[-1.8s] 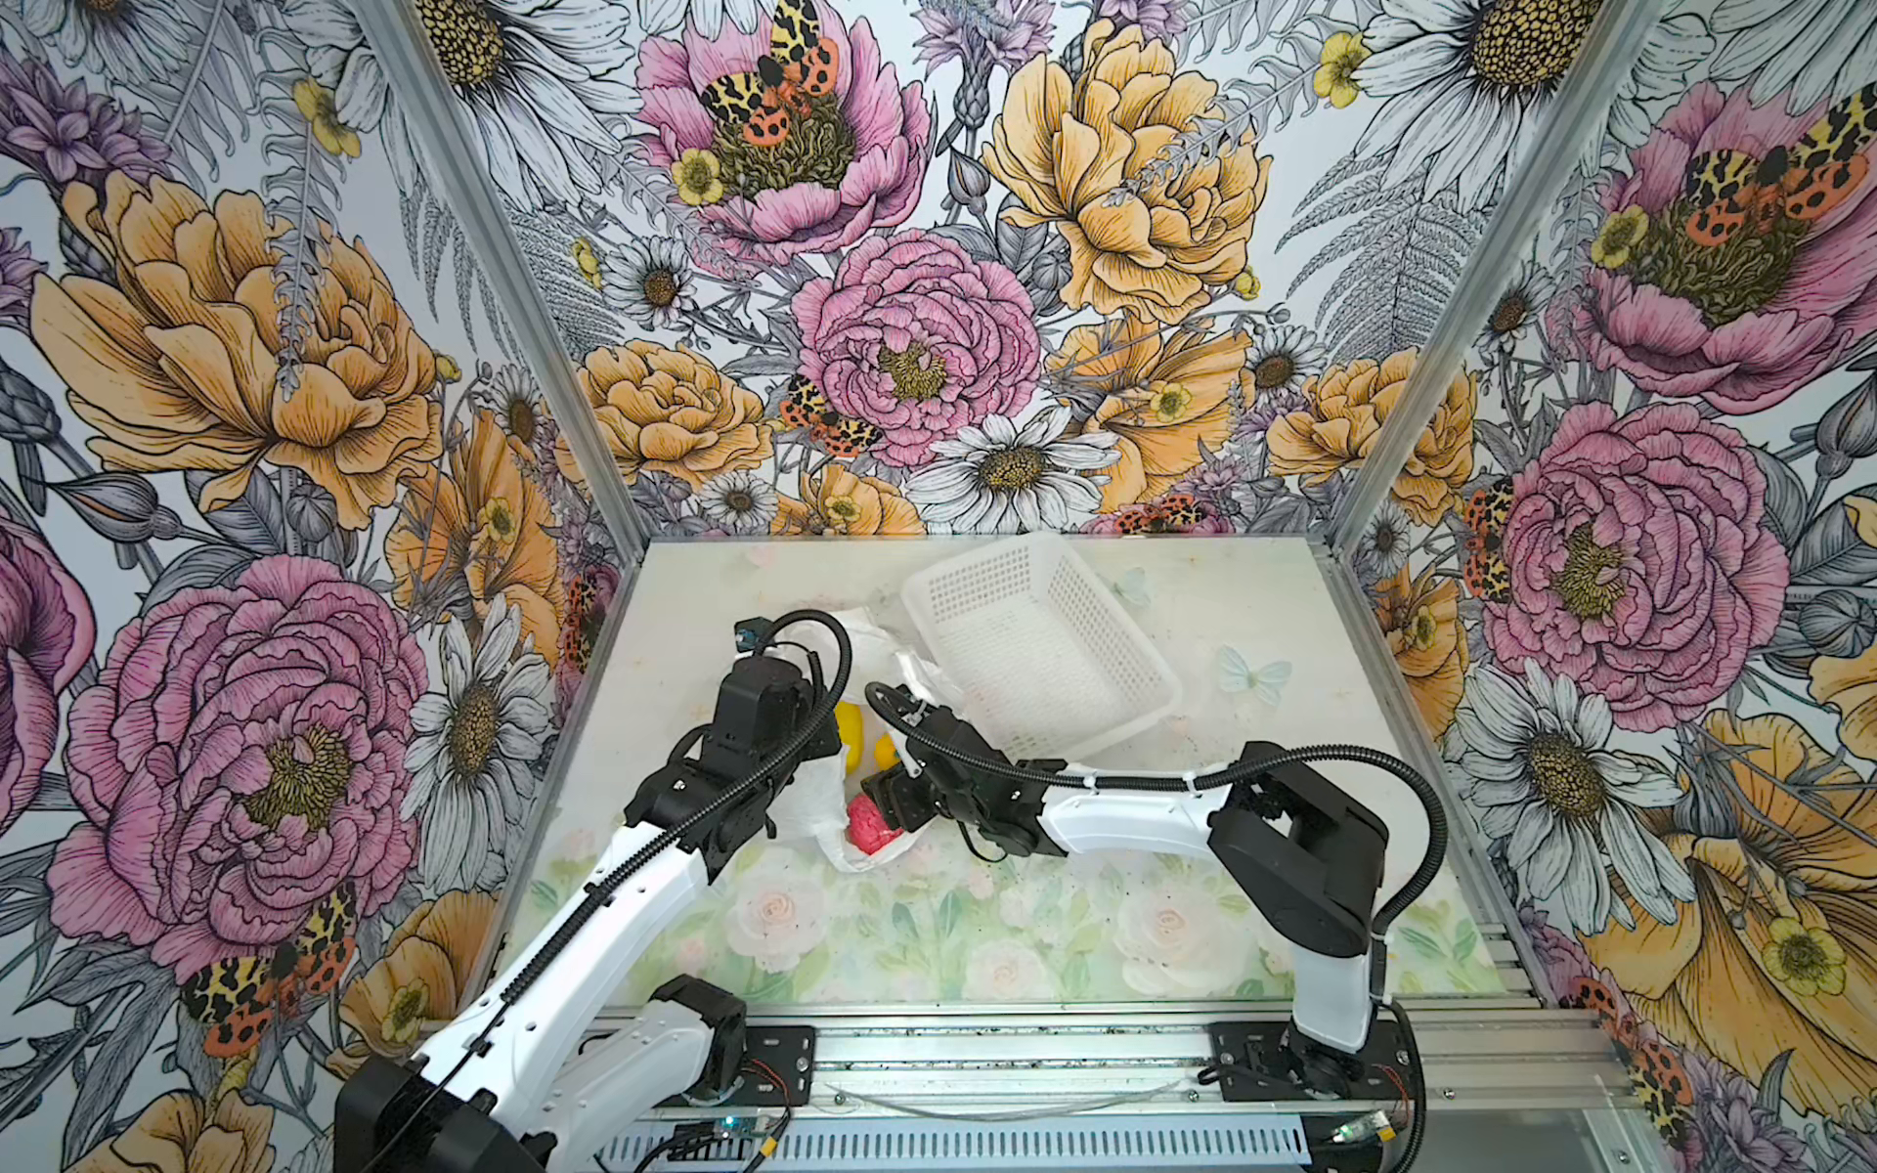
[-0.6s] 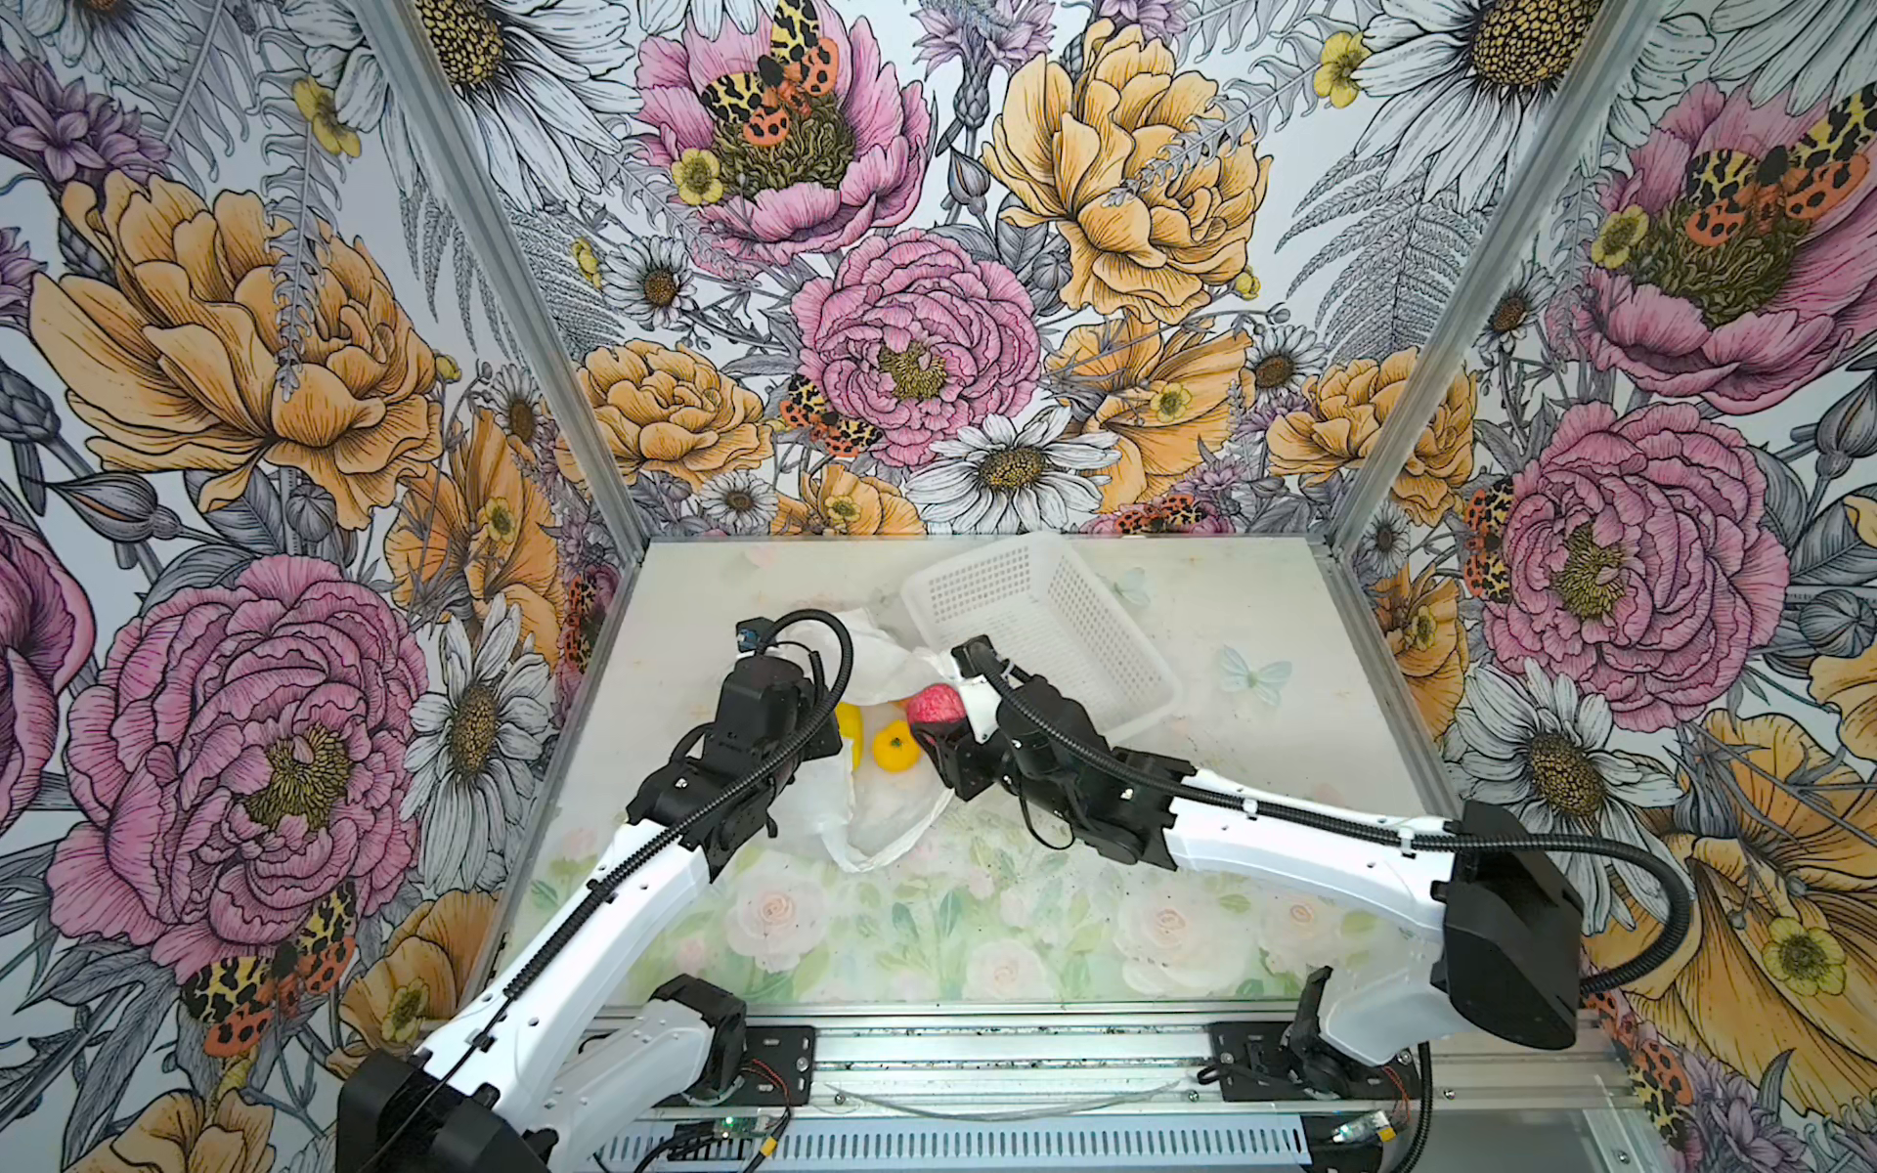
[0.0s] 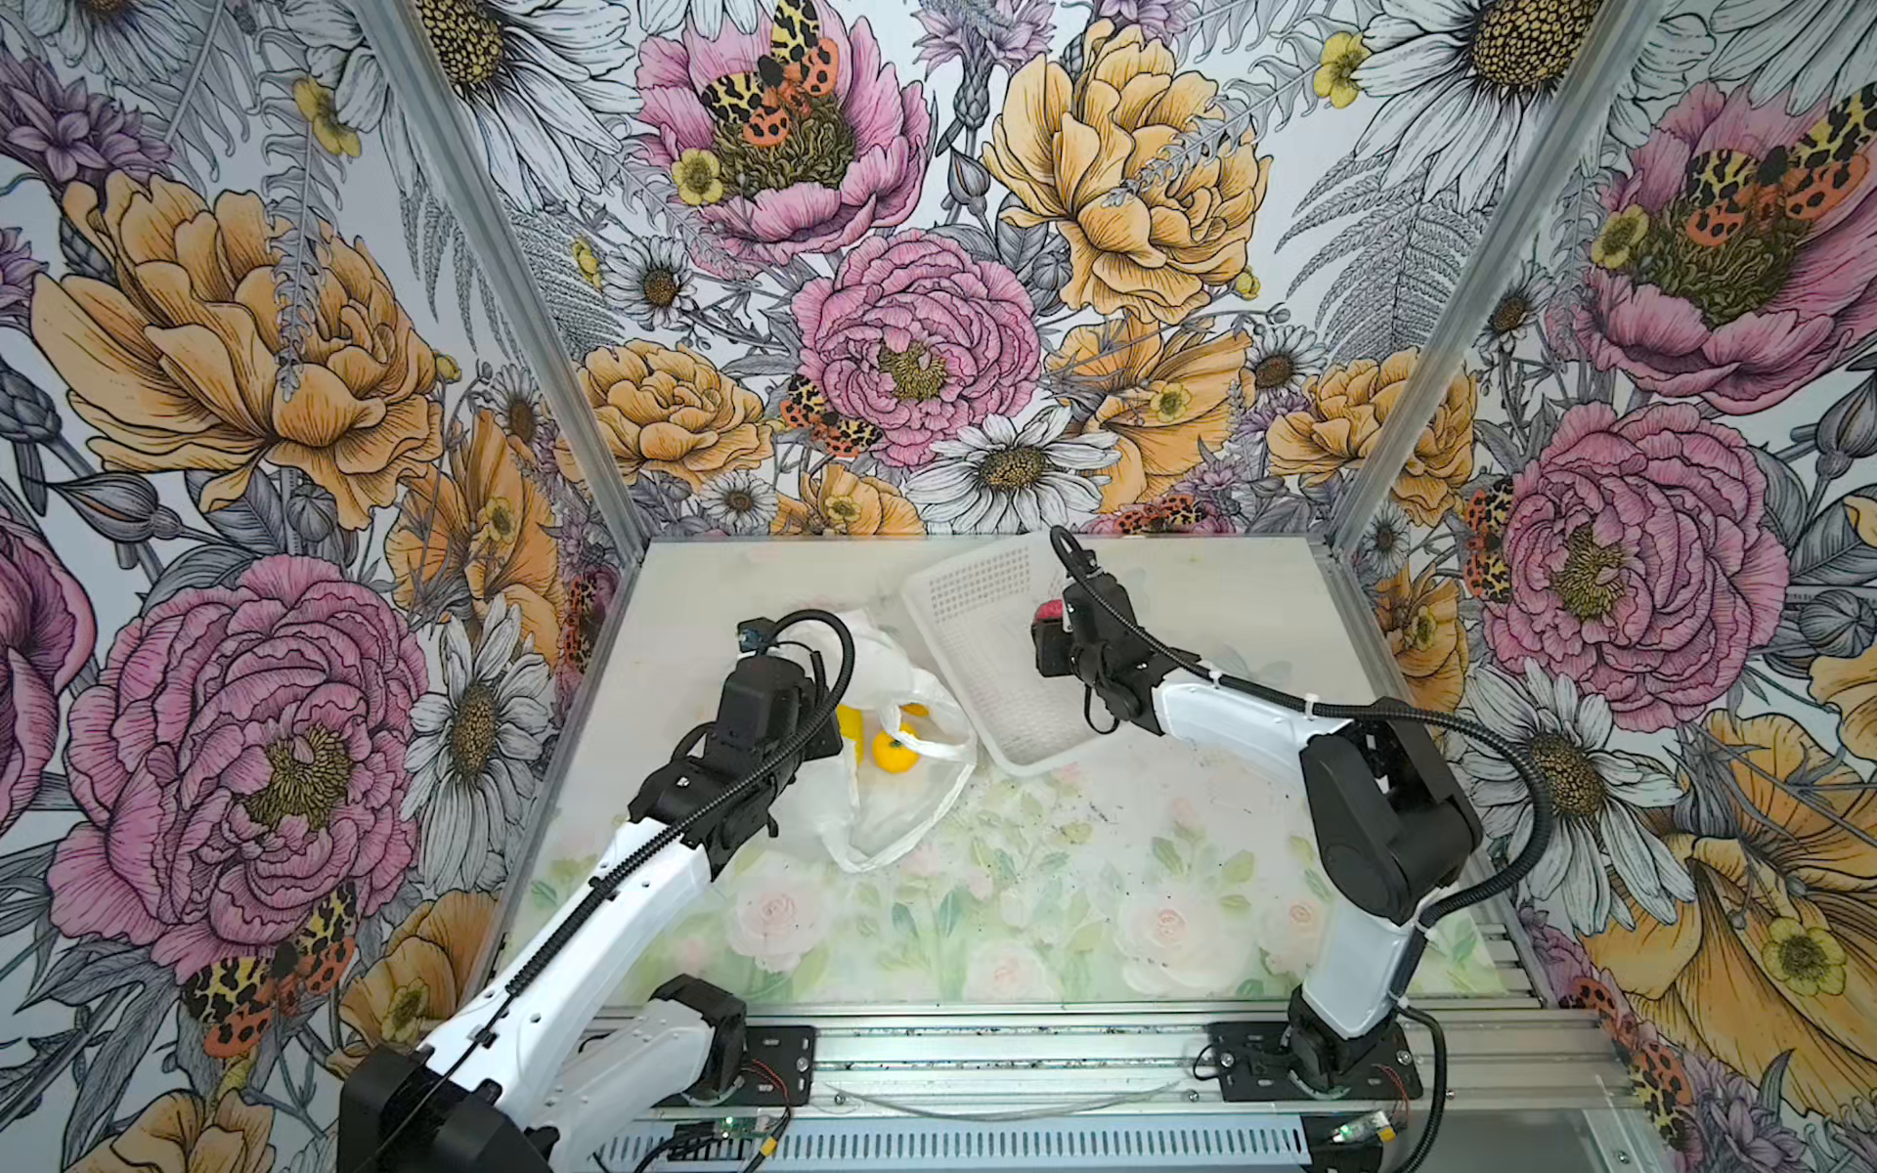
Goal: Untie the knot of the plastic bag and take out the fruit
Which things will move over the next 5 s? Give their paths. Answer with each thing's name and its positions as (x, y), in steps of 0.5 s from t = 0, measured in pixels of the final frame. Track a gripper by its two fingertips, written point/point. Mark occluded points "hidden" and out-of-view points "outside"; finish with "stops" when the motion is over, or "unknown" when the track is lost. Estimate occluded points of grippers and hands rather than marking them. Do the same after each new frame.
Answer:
robot's right gripper: (1035, 629)/(1069, 626) (1025, 621)/(1059, 619) (1033, 624)/(1088, 616) (964, 749)/(994, 713) (856, 823)/(873, 787) (883, 768)/(926, 719) (872, 752)/(908, 714) (878, 711)/(898, 675) (853, 661)/(864, 624) (852, 649)/(857, 615) (883, 699)/(896, 660)

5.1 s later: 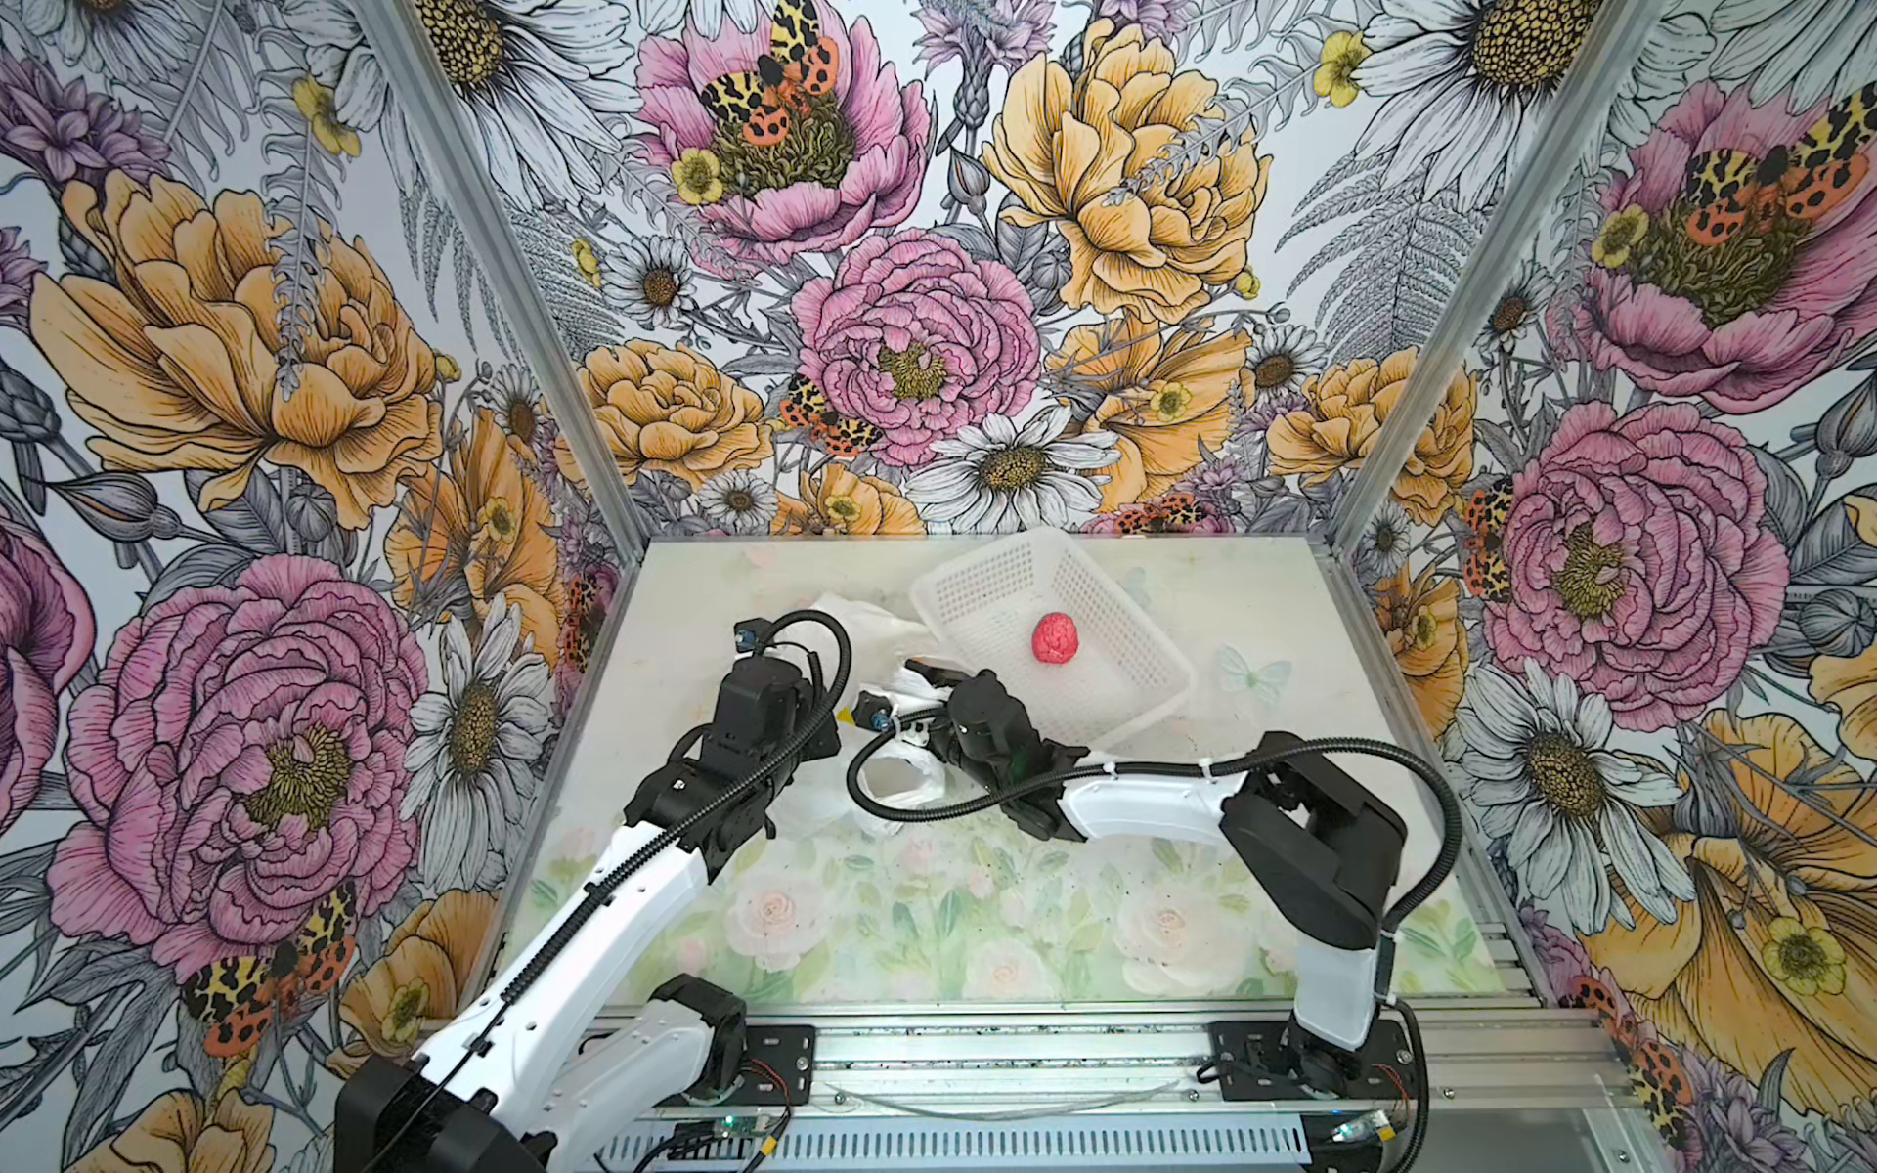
white plastic bag: (859, 713) (877, 713) (867, 703) (865, 720) (870, 734) (904, 752) (921, 761) (921, 762) (921, 762) (921, 762) (900, 745)
round yellow fruit: hidden (953, 733) (934, 736) (878, 785) (950, 760) (1053, 647) hidden hidden (1100, 669) stops
long yellow mango: (845, 718) (865, 727) (890, 700) hidden (895, 765) hidden hidden hidden hidden hidden hidden
robot's left gripper: (810, 699)/(810, 699) (805, 613)/(806, 613) (781, 544)/(781, 544) (817, 609)/(817, 609) (810, 632)/(810, 632) (831, 680)/(831, 680) (842, 680)/(843, 680) (845, 682)/(845, 682) (846, 682)/(846, 682) (847, 683)/(847, 683) (819, 667)/(819, 667)
robot's right gripper: (886, 700)/(904, 660) (935, 740)/(965, 700) (918, 745)/(947, 703) (848, 802)/(868, 754) (908, 801)/(928, 743) (1046, 623)/(1088, 607) (1082, 657)/(1119, 651) (1080, 660)/(1135, 651) (1116, 632)/(1170, 624) (968, 790)/(994, 740) (891, 847)/(899, 806)

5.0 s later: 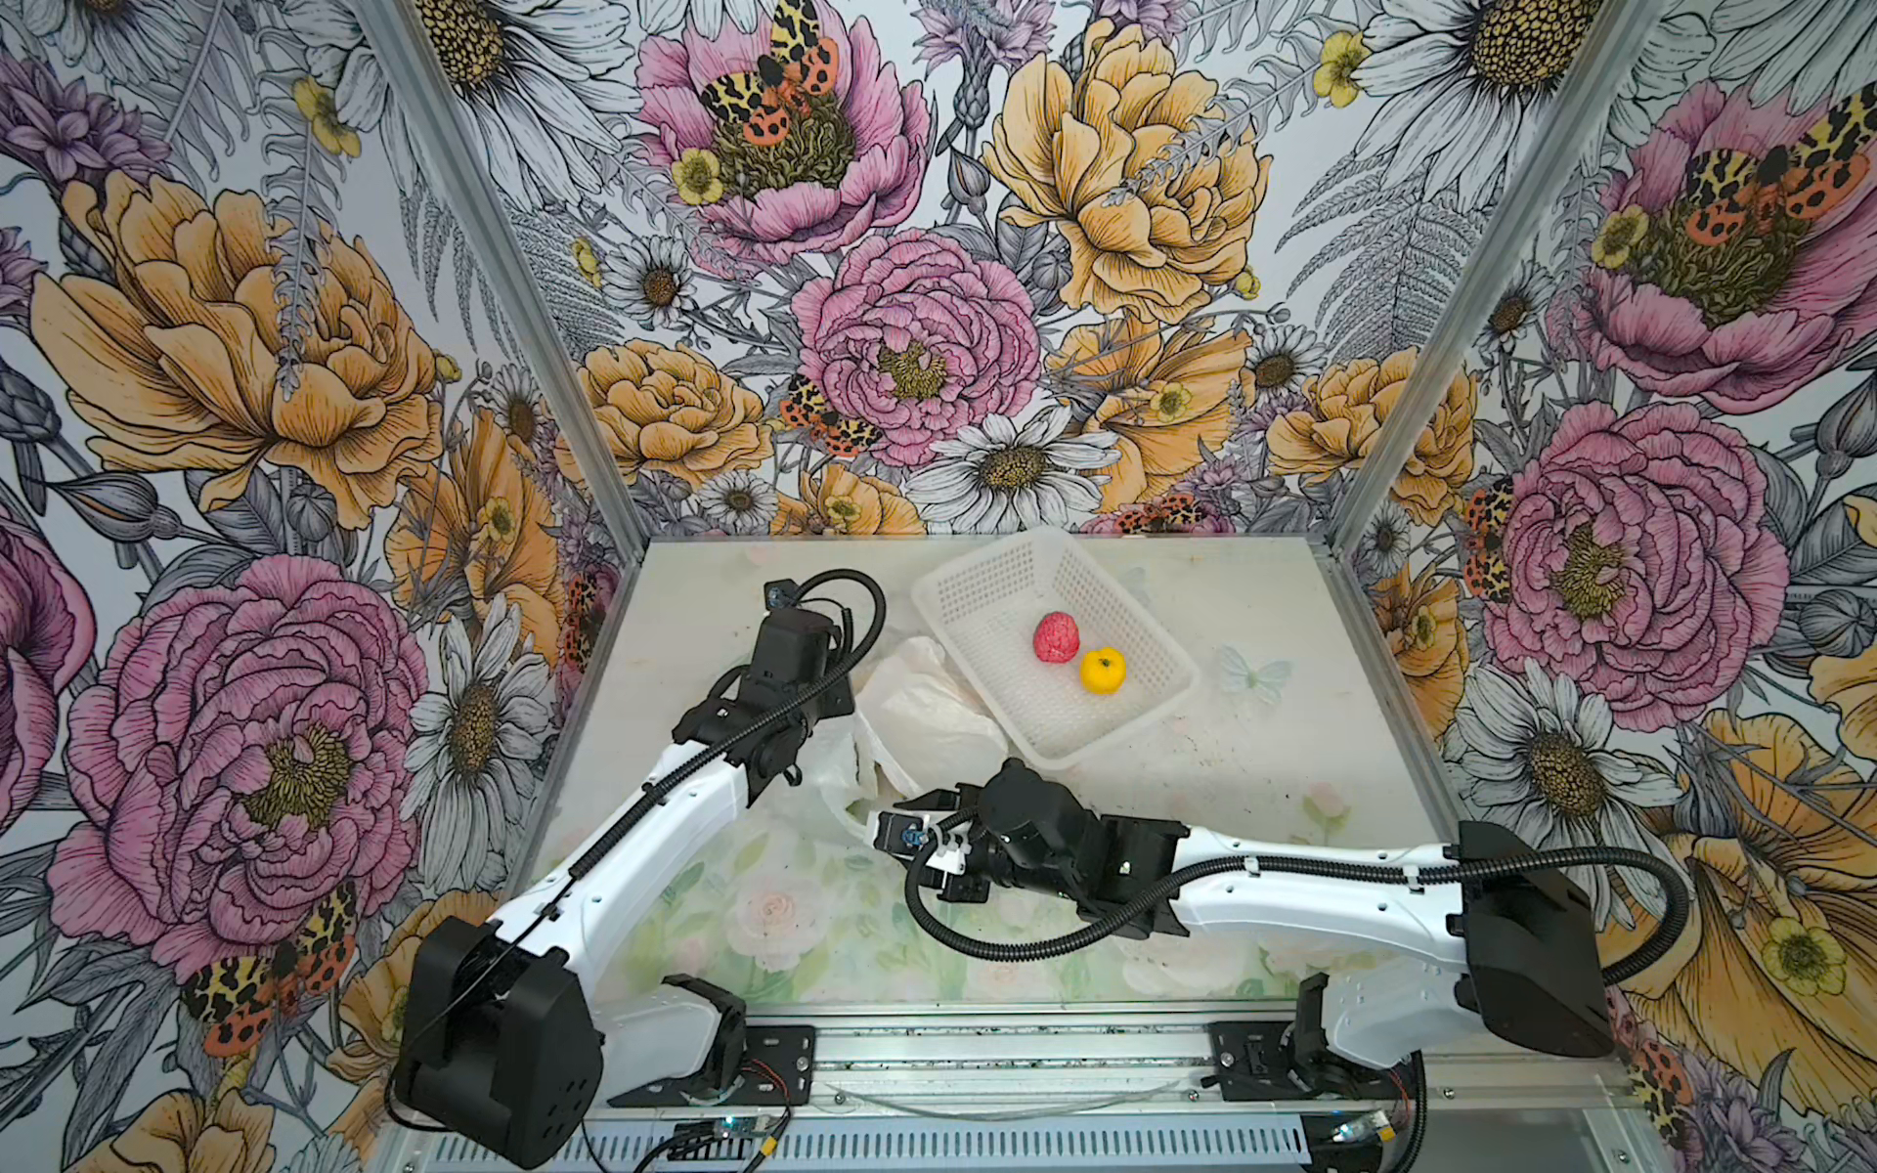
white plastic bag: (900, 745) (837, 667) (843, 689) (836, 693) (830, 696) (828, 700) (832, 706) (833, 716) (849, 721) (868, 725) (879, 727)
small golden oblong fruit: hidden hidden (868, 645) hidden hidden hidden hidden hidden hidden hidden (939, 715)
robot's left gripper: (819, 667)/(819, 667) (762, 511)/(762, 511) (827, 587)/(827, 587) (820, 695)/(821, 695) (771, 702)/(795, 696) (752, 752)/(832, 731) (799, 745)/(800, 745) (824, 746)/(824, 745) (832, 758)/(832, 758) stops
robot's right gripper: (891, 847)/(899, 806) (894, 809)/(906, 771) (877, 814)/(888, 775) (803, 855)/(812, 820) (851, 768)/(878, 738) (874, 747)/(908, 720) (873, 741)/(908, 720) (838, 742)/(882, 729) (901, 734)/(921, 728) (957, 711)/(999, 695) (998, 730)/(1069, 698)

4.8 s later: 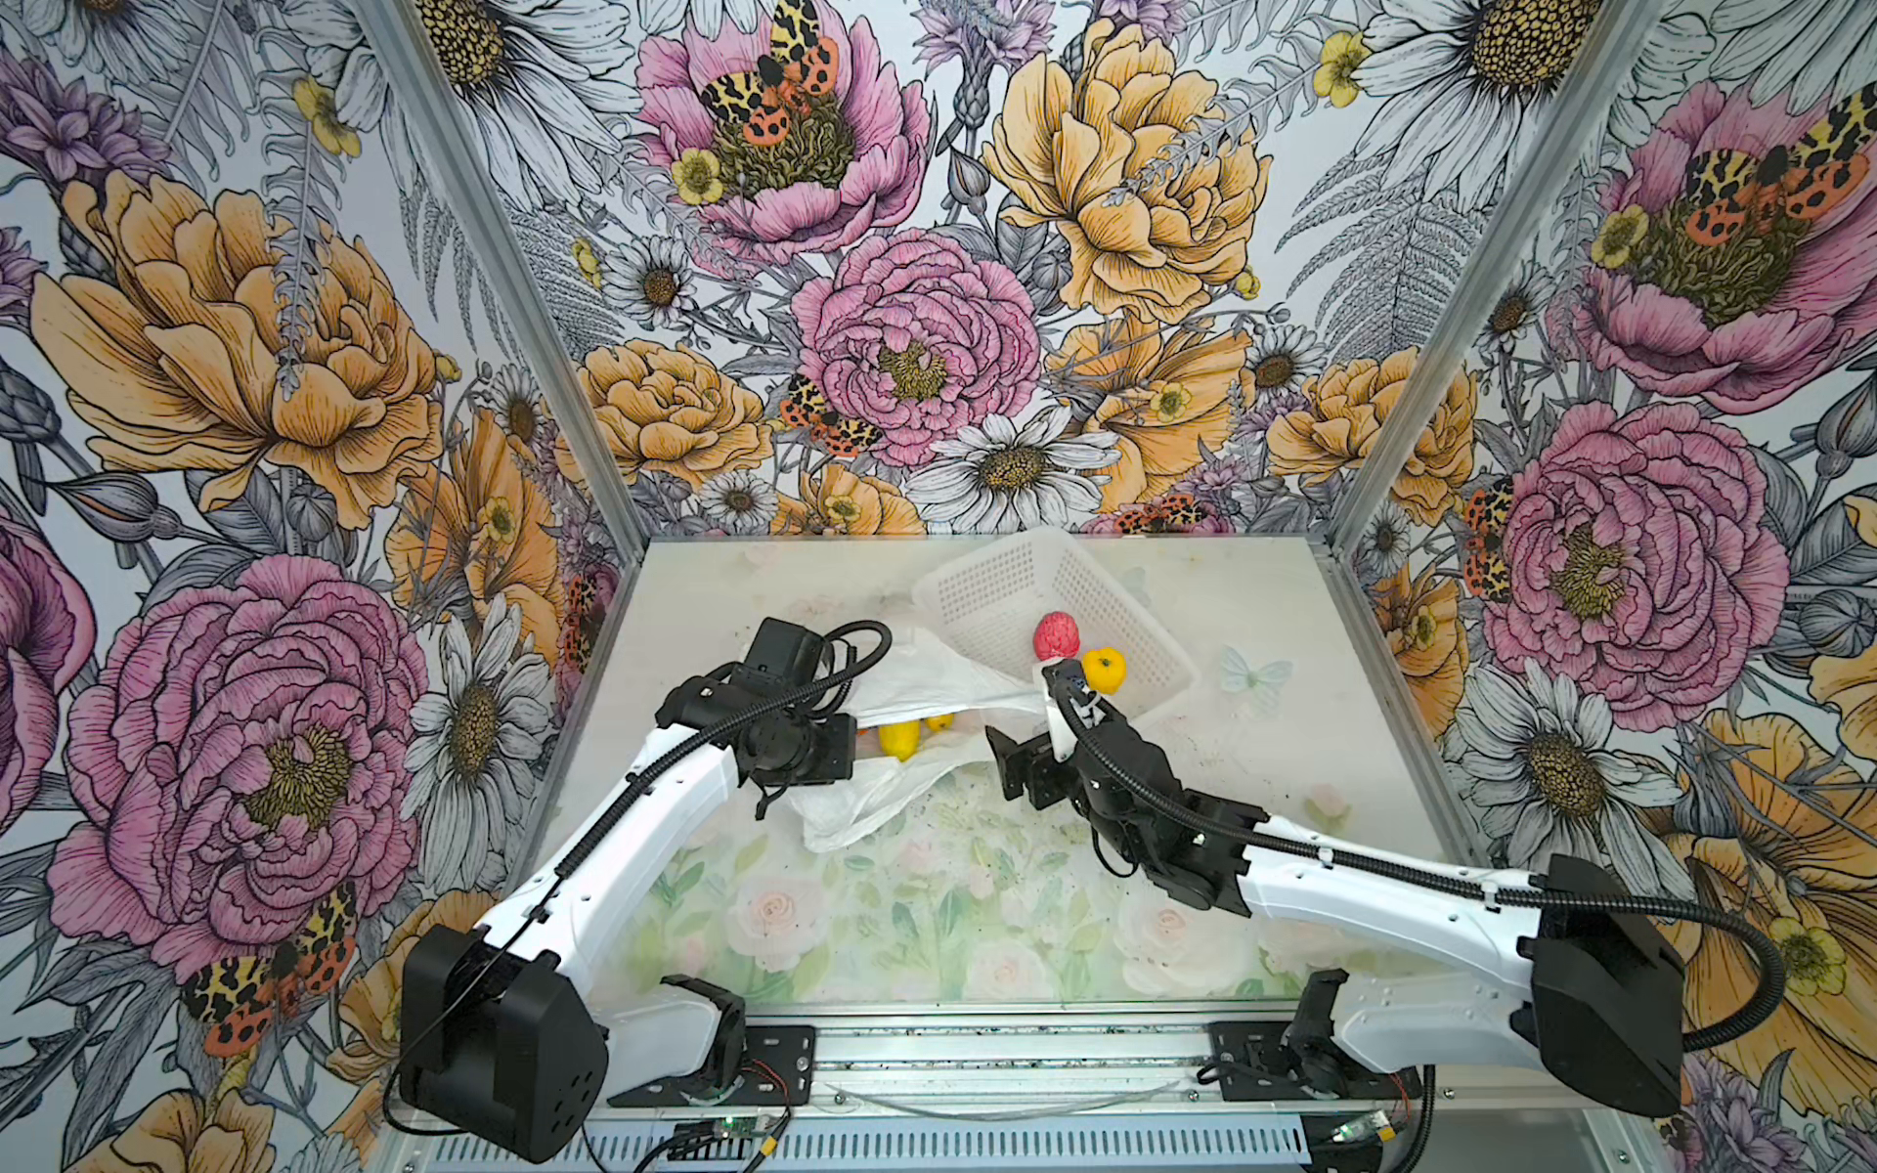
long yellow mango: (897, 730) (901, 731) (905, 733) (906, 732) (906, 730) hidden (912, 727) (998, 687) (1082, 654) (1111, 651) (1083, 663)
robot's right gripper: (991, 730)/(1060, 700) (1015, 716)/(1075, 690) (1046, 726)/(1089, 703) (902, 792)/(923, 777) (887, 749)/(929, 735) (890, 733)/(918, 724) (896, 753)/(917, 741) (955, 733)/(972, 720) (1126, 651)/(1145, 649) (1098, 673)/(1115, 673) (1079, 669)/(1107, 668)

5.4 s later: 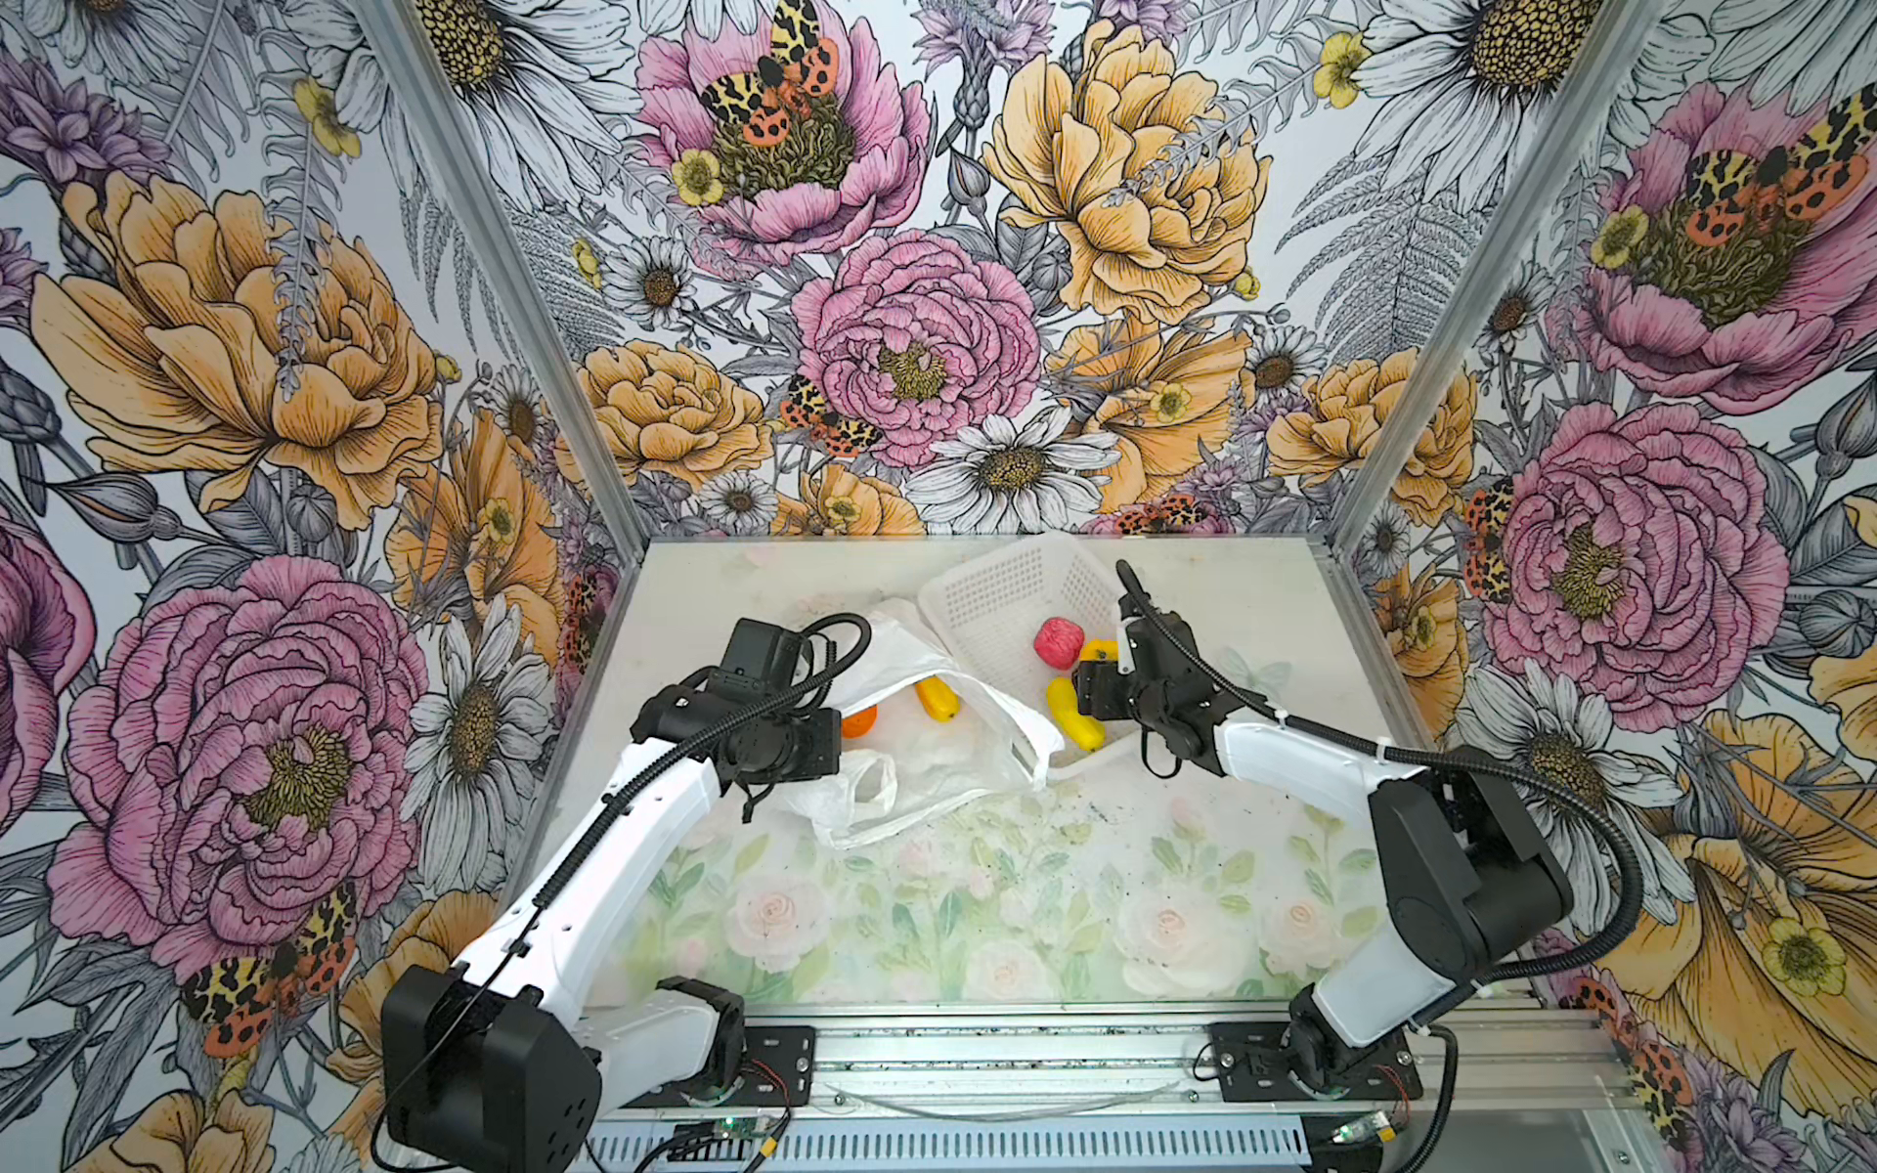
orange fruit: (856, 713) (856, 713) (856, 713) (856, 713) (856, 713) (856, 713) (862, 704) (875, 700) (889, 699) (912, 695) (972, 680)
robot's right gripper: (1073, 677)/(1123, 675) (1079, 671)/(1119, 655) (920, 820)/(945, 771) (874, 820)/(890, 787) (900, 752)/(922, 730) (895, 731)/(933, 714) (846, 726)/(901, 705) (808, 710)/(858, 697) (857, 722)/(893, 713) (878, 711)/(914, 701) (883, 716)/(924, 693)

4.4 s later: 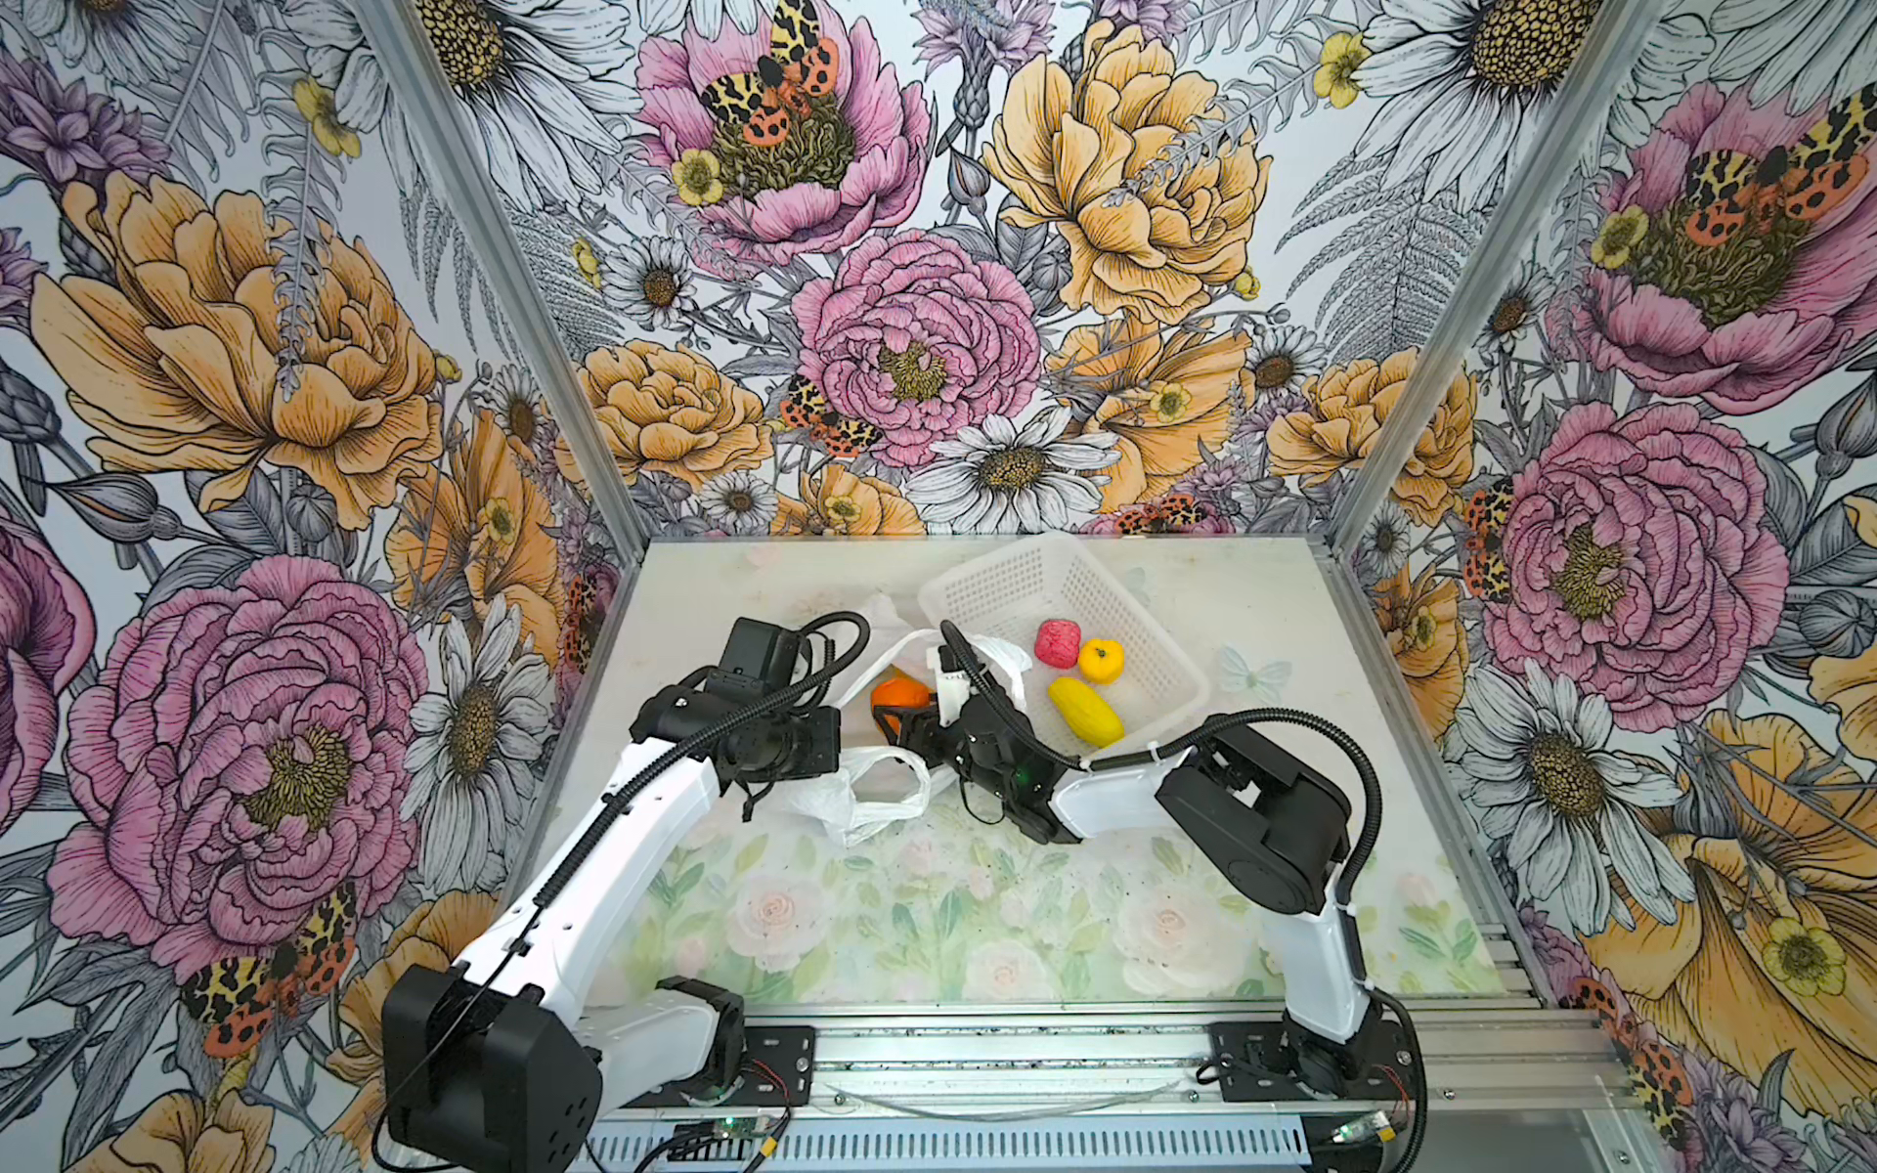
orange fruit: (900, 698) (960, 683) (1021, 669) (1156, 637) (1114, 649) hidden hidden (1141, 701) stops
robot's right gripper: (877, 710)/(913, 700) (878, 717)/(918, 697) (993, 674)/(1039, 658) (1128, 640)/(1174, 646) (1084, 654)/(1127, 655) (1082, 656)/(1143, 656) (1070, 677)/(1111, 656) (916, 798)/(939, 749) (903, 784)/(921, 745) (908, 744)/(923, 718) (889, 719)/(912, 692)

